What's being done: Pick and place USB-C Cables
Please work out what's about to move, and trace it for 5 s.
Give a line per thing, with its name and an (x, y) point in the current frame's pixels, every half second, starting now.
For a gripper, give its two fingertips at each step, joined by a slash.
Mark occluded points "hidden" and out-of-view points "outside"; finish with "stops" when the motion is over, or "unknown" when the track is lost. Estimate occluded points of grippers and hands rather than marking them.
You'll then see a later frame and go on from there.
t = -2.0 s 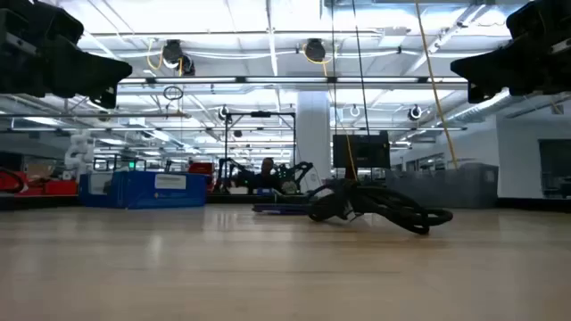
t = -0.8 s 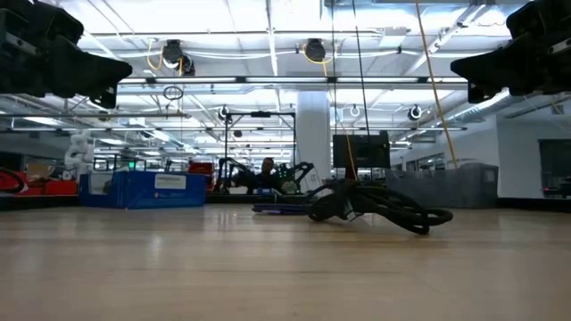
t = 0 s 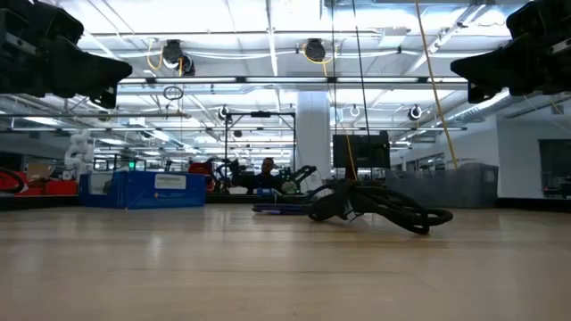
robot's left gripper: (132, 71)/(129, 69) (132, 71)/(129, 69) (132, 71)/(129, 69) (132, 71)/(129, 69) (132, 71)/(129, 69) (132, 66)/(129, 64) (132, 65)/(129, 63) (133, 69)/(130, 67) (144, 3)/(141, 0) outside outside
robot's right gripper: (454, 68)/(454, 68) (455, 67)/(455, 67) (454, 67)/(454, 67) (454, 48)/(454, 48) outside outside outside outside outside outside outside

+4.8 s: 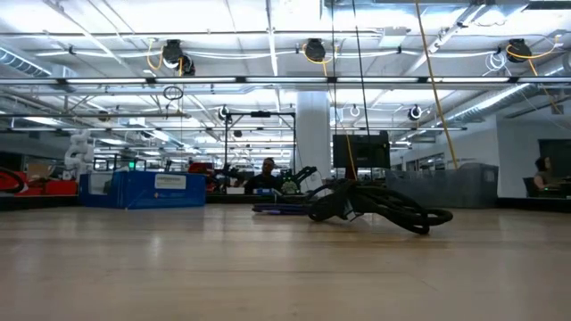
black bundled cable: (379, 205) (379, 205) (379, 205) (379, 205) (379, 205) (379, 205) (379, 205) (381, 205) (376, 204) (374, 204) (369, 192)
robot's left gripper: outside outside (216, 10)/(215, 8) (232, 37)/(231, 36) (238, 46)/(237, 44) (240, 41)/(239, 40) (242, 38)/(241, 36) (242, 37)/(241, 36) stops
robot's right gripper: outside outside (361, 52)/(361, 52) (360, 98)/(360, 98) (395, 151)/(395, 152) (396, 160)/(388, 173) (391, 157)/(381, 174) (389, 199)/(381, 210) (389, 205)/(381, 214) (378, 204)/(374, 207) (376, 205)/(375, 206)

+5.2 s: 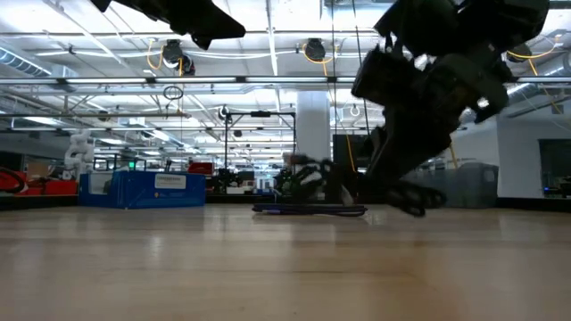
black bundled cable: (366, 185) (363, 122) (370, 63) (381, 22) (382, 6) (378, 8) (386, 44) (402, 95) (416, 126) (428, 155) (431, 175)
robot's left gripper: (244, 33)/(243, 32) (244, 33)/(243, 31) (244, 34)/(243, 33) (244, 21)/(243, 19) (246, 9)/(245, 6) (246, 2)/outside outside outside stops
robot's right gripper: (372, 184)/(371, 185) (372, 125)/(372, 126) (381, 70)/(380, 72) (388, 26)/(387, 28) (397, 15)/(396, 17) (377, 8)/(376, 9) (387, 43)/(387, 44) (408, 98)/(408, 98) (422, 131)/(422, 131) (435, 149)/(436, 149) (444, 173)/(445, 173)

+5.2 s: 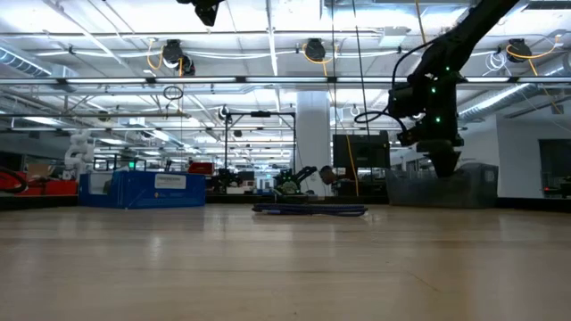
robot's left gripper: outside outside outside outside (249, 5)/(248, 2) (278, 64)/(276, 59) (308, 126)/(308, 126) (312, 181)/(311, 185) (304, 196)/(302, 201) (300, 199)/(297, 205) (294, 209)/(293, 211)
robot's right gripper: (447, 180)/(447, 179) (450, 183)/(451, 183) (447, 176)/(451, 172) (413, 116)/(418, 118) (395, 73)/(397, 81) (388, 72)/(384, 80) stops

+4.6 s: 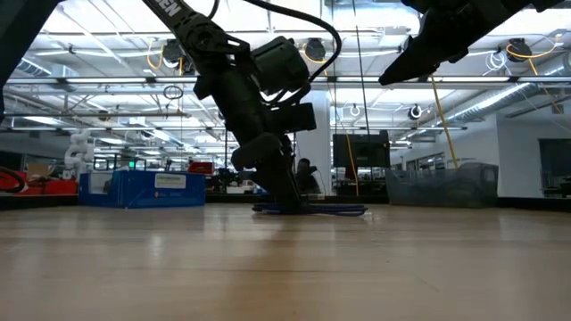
purple bundled cable: (310, 210) (310, 206) (310, 203) (306, 182) (280, 120) (221, 54) (179, 2) (213, 7) (250, 5) (281, 7) (298, 14)
robot's left gripper: (299, 200)/(296, 205) (293, 209)/(293, 210) (297, 200)/(296, 201) (293, 177)/(292, 178) (272, 121)/(272, 121) (240, 23)/(240, 21) outside (225, 10)/(225, 9) outside outside (309, 10)/(310, 8)
robot's right gripper: (389, 74)/(385, 81) (388, 73)/(384, 80) (388, 73)/(384, 80) (389, 73)/(384, 80) (392, 78)/(388, 85) (393, 78)/(388, 85) (392, 77)/(388, 84) (370, 48)/(369, 58) (336, 14)/(337, 27) outside outside/(308, 7)

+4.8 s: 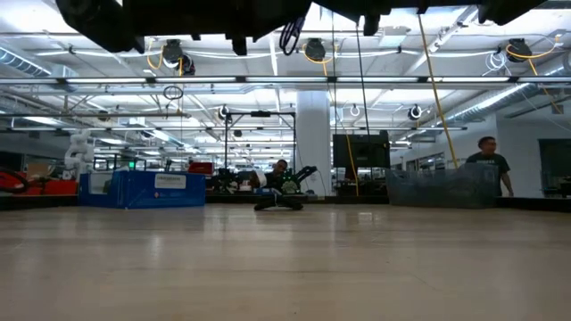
purple bundled cable: (297, 13) (300, 15) (303, 17) (305, 20) (327, 26) (373, 33) (404, 49) (413, 78) (421, 108) (429, 138) (434, 161)
robot's left gripper: (304, 7)/(305, 5) (310, 10)/(311, 8) (310, 11)/(311, 9) (307, 24)/(310, 20) (272, 29)/(274, 20) (254, 28)/(255, 18) stops
robot's right gripper: outside/(311, 4) outside/(307, 4) outside/(306, 6) (306, 8)/(306, 9) (314, 14)/(314, 15) (370, 29)/(370, 30) (394, 40)/(395, 41) (407, 80)/(407, 80) (423, 130)/(424, 130) (428, 143)/(429, 143) (438, 164)/(439, 163)

